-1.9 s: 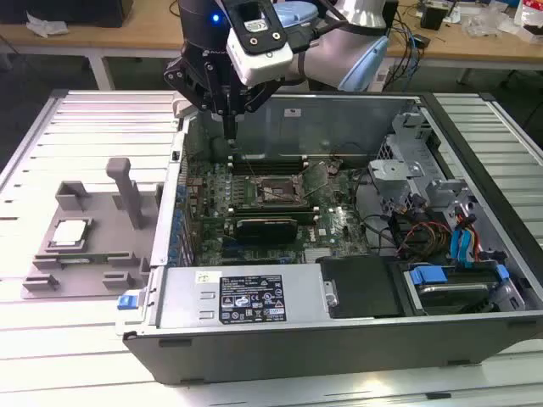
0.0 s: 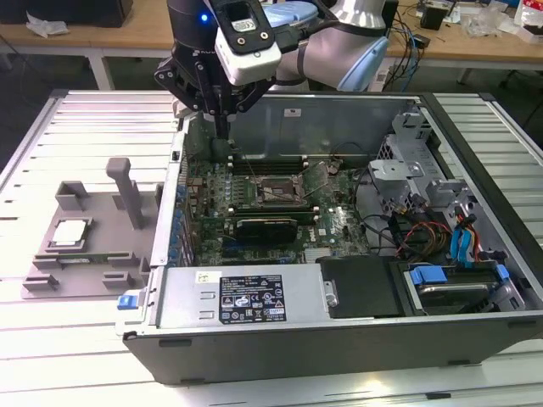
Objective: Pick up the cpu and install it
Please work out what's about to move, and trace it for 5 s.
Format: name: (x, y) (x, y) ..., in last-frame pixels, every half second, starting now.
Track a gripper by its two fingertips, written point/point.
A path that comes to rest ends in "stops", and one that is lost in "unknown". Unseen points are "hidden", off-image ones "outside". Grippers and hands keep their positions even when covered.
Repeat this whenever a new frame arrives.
gripper: (224, 139)/(223, 139) (220, 139)/(219, 139) (215, 139)/(214, 139) (208, 139)/(207, 139) (202, 139)/(201, 139) (196, 140)/(196, 140) (187, 140)/(187, 140) (179, 140)/(178, 140) (168, 140)/(167, 140) (157, 140)/(157, 140) (145, 141)/(145, 141)

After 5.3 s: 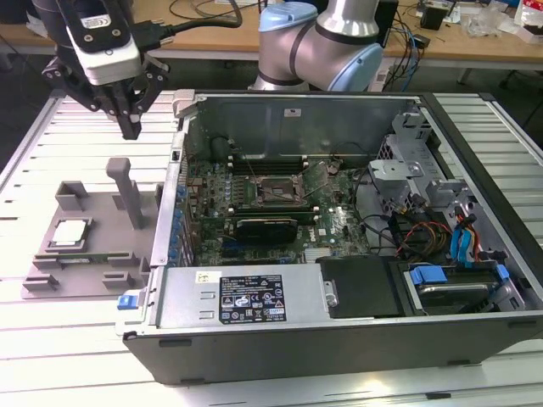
gripper: (137, 141)/(136, 141) (128, 141)/(127, 141) (118, 141)/(118, 141) (110, 141)/(110, 141) (99, 141)/(98, 141) (87, 142)/(86, 142) (77, 142)/(77, 142) (70, 148)/(70, 148) (69, 152)/(69, 152) (69, 158)/(69, 158) (71, 165)/(70, 165)

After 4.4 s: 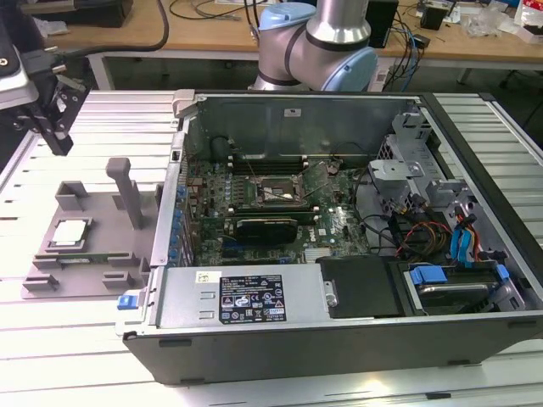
gripper: (69, 157)/(69, 157) (70, 163)/(70, 163) (72, 170)/(71, 170) (73, 176)/(73, 176) (75, 178)/(74, 178) (75, 178)/(74, 178) (75, 178)/(74, 178) (72, 179)/(72, 179) (69, 179)/(68, 179) (66, 179)/(66, 179) (61, 180)/(60, 180)

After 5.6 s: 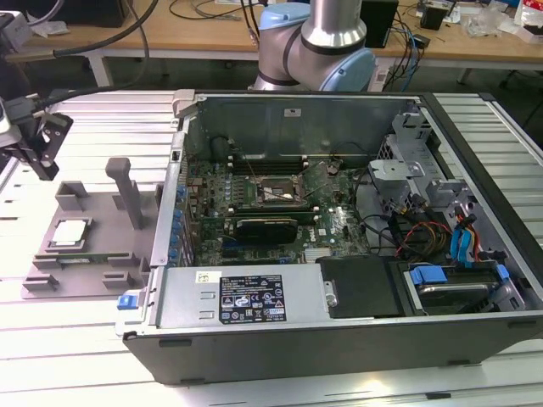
gripper: (56, 181)/(55, 181) (55, 184)/(55, 184) (58, 190)/(58, 190) (56, 195)/(56, 195) (55, 198)/(54, 198) (55, 202)/(55, 202) (55, 206)/(55, 206) (56, 210)/(55, 210) (57, 213)/(57, 213) (60, 217)/(59, 217) (63, 220)/(62, 220)

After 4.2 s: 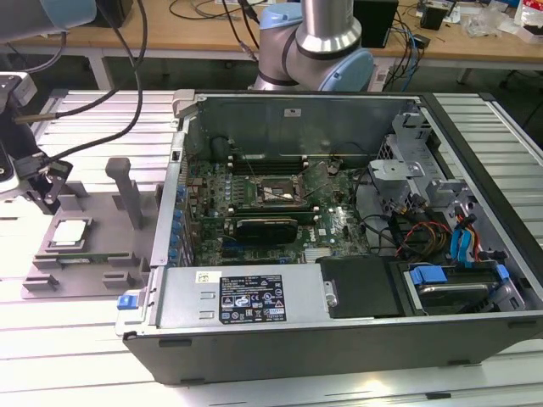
gripper: (58, 215)/(58, 215) (61, 218)/(60, 218) (64, 222)/(63, 222) (66, 225)/(66, 225) (69, 228)/(68, 228) (69, 228)/(69, 228) (70, 228)/(67, 228) (82, 227)/(55, 228) (83, 227)/(54, 228) (85, 227)/(50, 227) (89, 229)/(49, 229)

